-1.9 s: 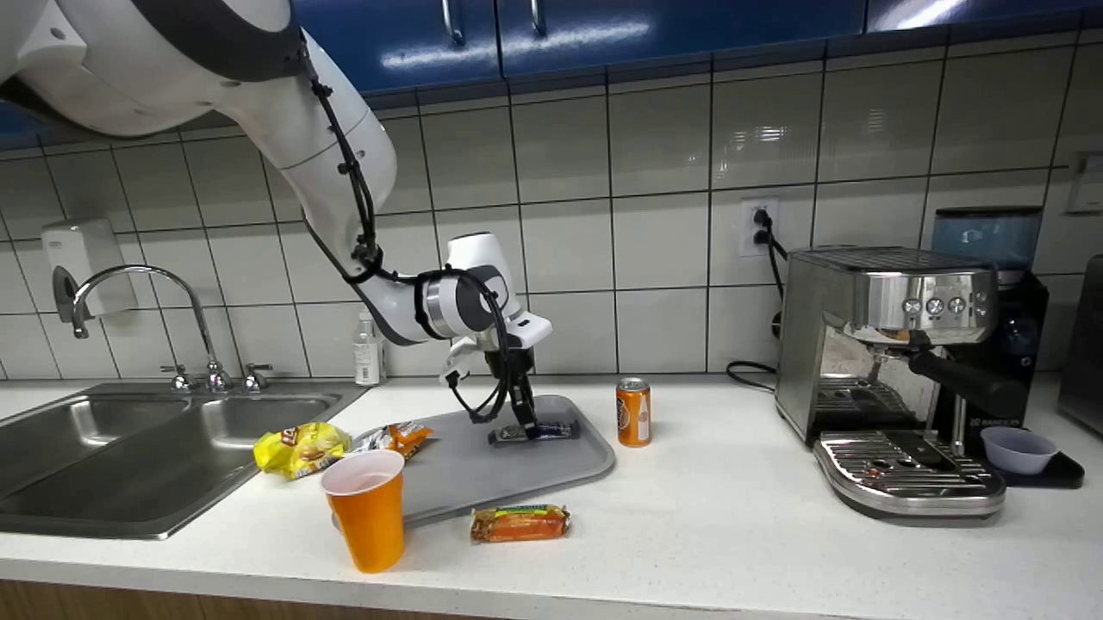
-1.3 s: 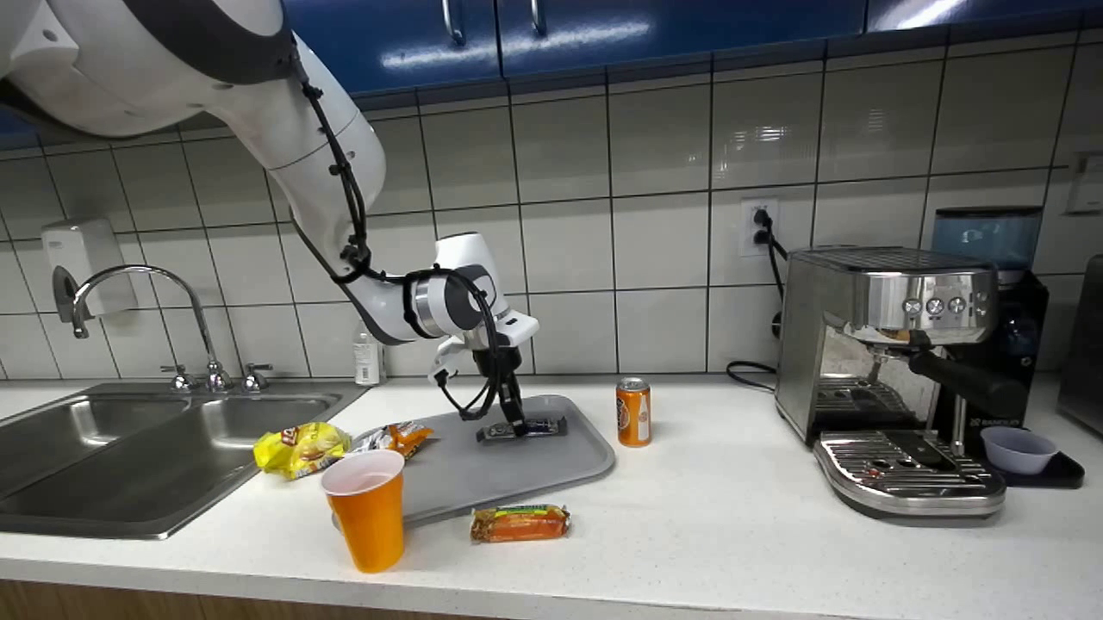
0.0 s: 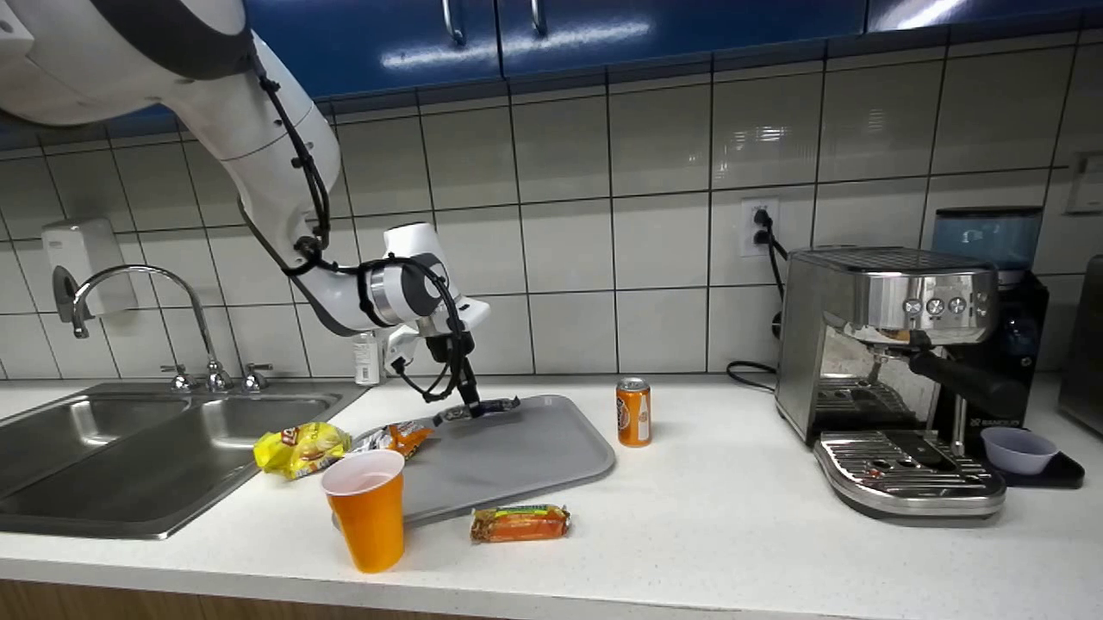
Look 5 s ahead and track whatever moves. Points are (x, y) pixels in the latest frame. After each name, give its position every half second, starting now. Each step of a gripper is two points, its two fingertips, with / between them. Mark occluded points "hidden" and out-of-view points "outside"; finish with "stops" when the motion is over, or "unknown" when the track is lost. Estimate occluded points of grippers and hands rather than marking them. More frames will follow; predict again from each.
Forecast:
dark wrapped snack bar: (476, 410) (456, 406) (436, 401) (422, 401) (417, 405) stops
gripper: (480, 416)/(477, 410) (460, 410)/(457, 405) (440, 406)/(437, 401) (426, 407)/(422, 402) (421, 410)/(416, 403) (427, 406)/(413, 390) (438, 399)/(423, 381) (455, 391)/(439, 373) (479, 387)/(459, 371) (505, 387)/(482, 372) (529, 390)/(504, 376)

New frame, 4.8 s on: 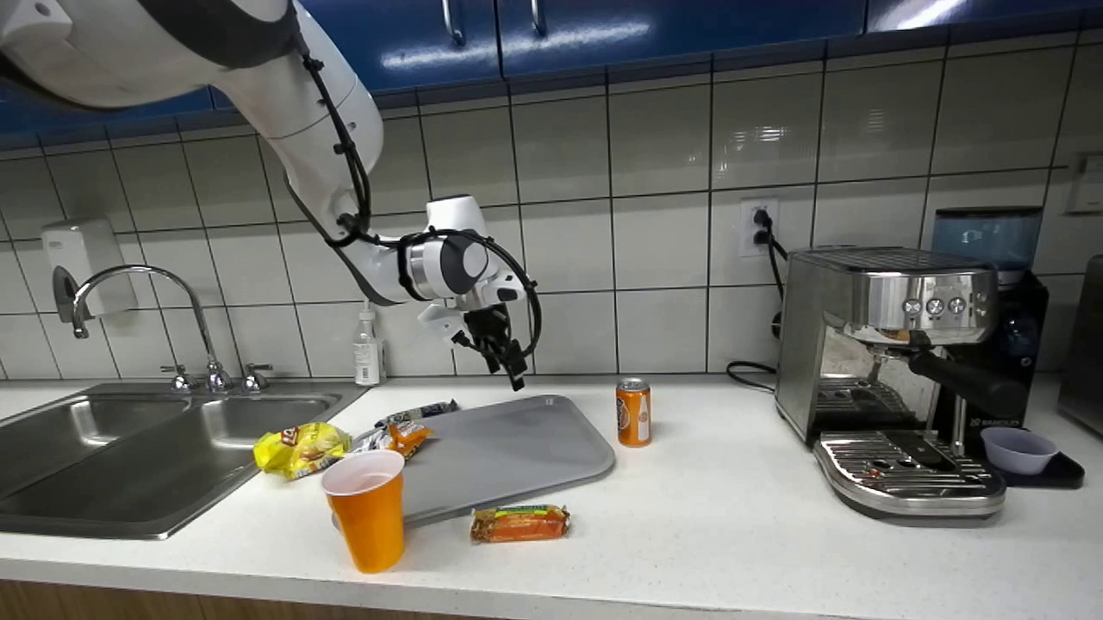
gripper: (520, 388)/(495, 373) (542, 392)/(517, 378) (564, 394)/(538, 380) (587, 399)/(561, 385) (609, 403)/(583, 388) (623, 407)/(598, 392) (637, 403)/(612, 387) (641, 402)/(617, 386) (641, 406)/(617, 390) (644, 408)/(623, 394) (643, 409)/(627, 398)

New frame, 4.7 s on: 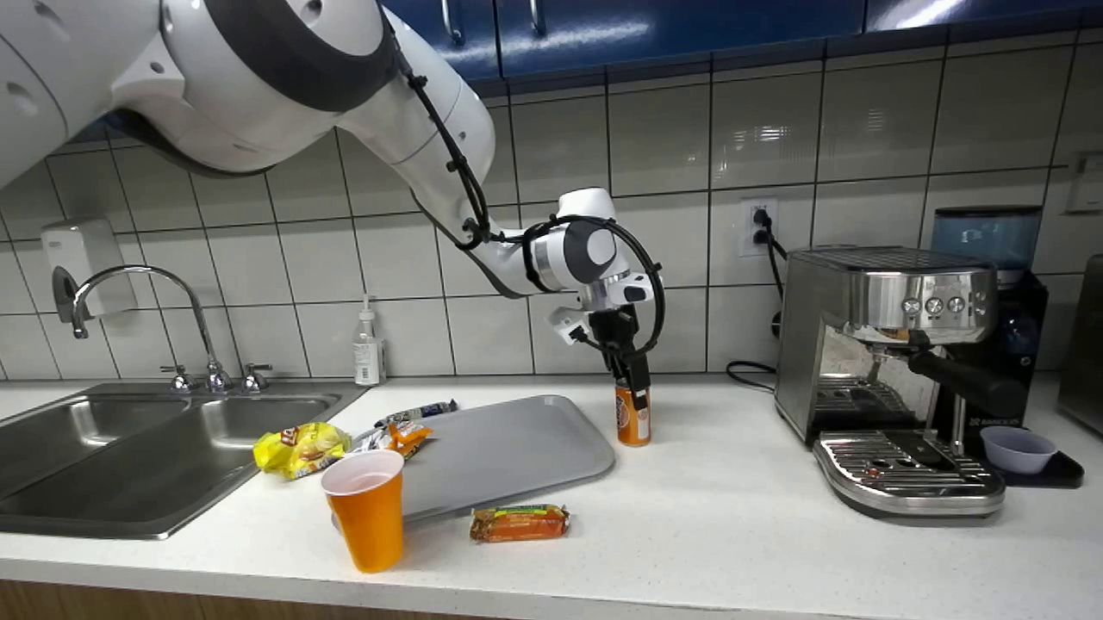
orange soda can: (632, 412) (632, 411) (626, 408) (616, 397) (603, 386) (583, 382) (558, 382) (536, 387) (525, 391) stops
gripper: (644, 409)/(627, 398) (643, 408)/(627, 398) (637, 406)/(621, 396) (626, 394)/(611, 384) (615, 384)/(600, 374) (594, 378)/(579, 368) (567, 379)/(552, 370) (544, 384)/(530, 375) (533, 386)/(519, 377) (532, 374)/(511, 361) (527, 371)/(505, 358)

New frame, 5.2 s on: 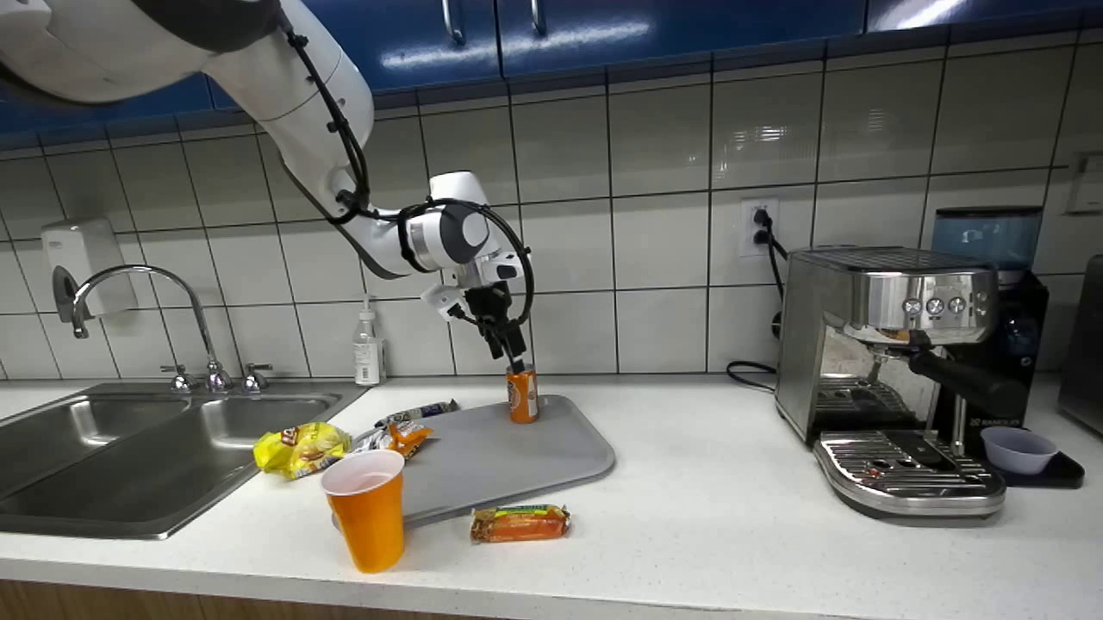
gripper: (521, 372)/(499, 359) (506, 372)/(484, 359) (495, 372)/(472, 359) (482, 373)/(456, 361) (471, 376)/(442, 365) (470, 377)/(441, 367) (470, 377)/(441, 367) (462, 380)/(433, 368) (454, 381)/(422, 371) (438, 384)/(406, 374) (415, 388)/(381, 379)

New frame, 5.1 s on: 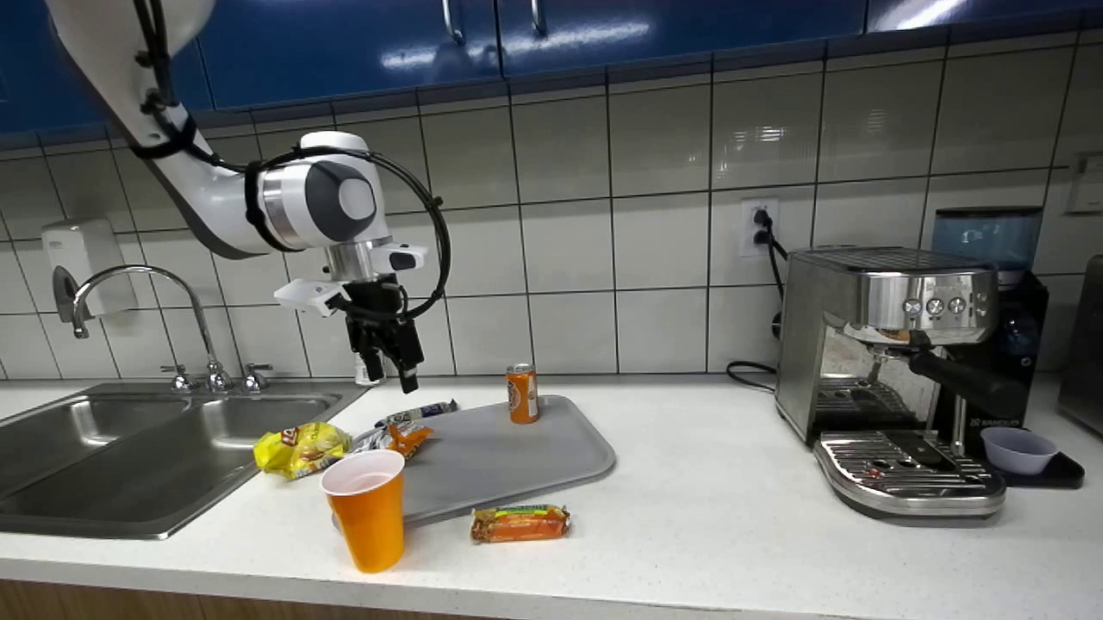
orange plastic cup: (367, 508) (367, 508) (367, 508) (367, 508) (367, 508) (367, 508) (367, 508) (368, 508) (371, 499) (369, 474) (364, 447)
gripper: (413, 390)/(378, 380) (395, 400)/(358, 391) (380, 416)/(340, 409) (367, 435)/(325, 427) (366, 451)/(321, 445) (364, 462)/(319, 455) (361, 476)/(325, 470) (351, 482)/(342, 481) (351, 479)/(348, 478) (350, 450)/(348, 450) (341, 424)/(338, 424)

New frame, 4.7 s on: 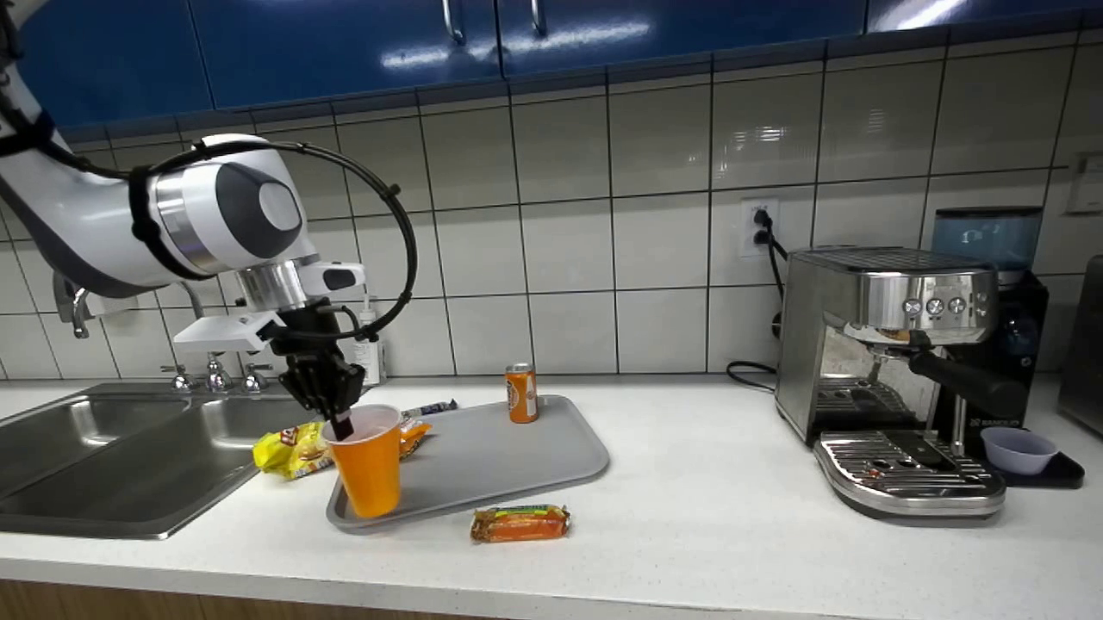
orange plastic cup: (367, 458) (362, 437) (368, 432) (377, 434) (386, 440) (384, 447) stops
gripper: (345, 436)/(343, 436) (340, 417)/(338, 417) (346, 410)/(344, 410) (357, 416)/(354, 416) (365, 420)/(363, 420) (372, 424)/(360, 424) (384, 411)/(347, 412) (395, 390)/(350, 390) (418, 378)/(375, 377) (444, 382)/(405, 377) (467, 402)/(434, 390)

